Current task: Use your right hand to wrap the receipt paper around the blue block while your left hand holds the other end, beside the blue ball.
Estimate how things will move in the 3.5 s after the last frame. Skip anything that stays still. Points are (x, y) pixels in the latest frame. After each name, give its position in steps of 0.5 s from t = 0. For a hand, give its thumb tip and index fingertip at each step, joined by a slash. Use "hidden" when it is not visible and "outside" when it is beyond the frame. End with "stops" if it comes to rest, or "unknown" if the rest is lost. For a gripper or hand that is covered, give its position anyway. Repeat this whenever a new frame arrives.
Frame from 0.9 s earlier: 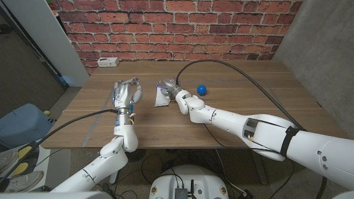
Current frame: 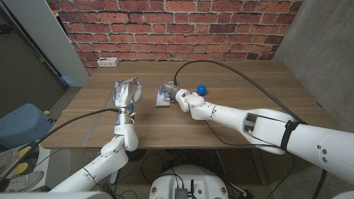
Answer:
left robot hand: (140, 85)/(138, 81) (140, 85)/(138, 81) (140, 85)/(138, 81) (140, 85)/(139, 81) (139, 83)/(138, 79) (139, 85)/(136, 77) (137, 84)/(135, 77) (136, 83)/(133, 76)
right robot hand: (164, 96)/(160, 92) (165, 97)/(161, 93) (165, 95)/(158, 89) (165, 90)/(156, 83) (165, 83)/(158, 76) (166, 78)/(163, 70) (173, 74)/(170, 67) (180, 70)/(178, 64)

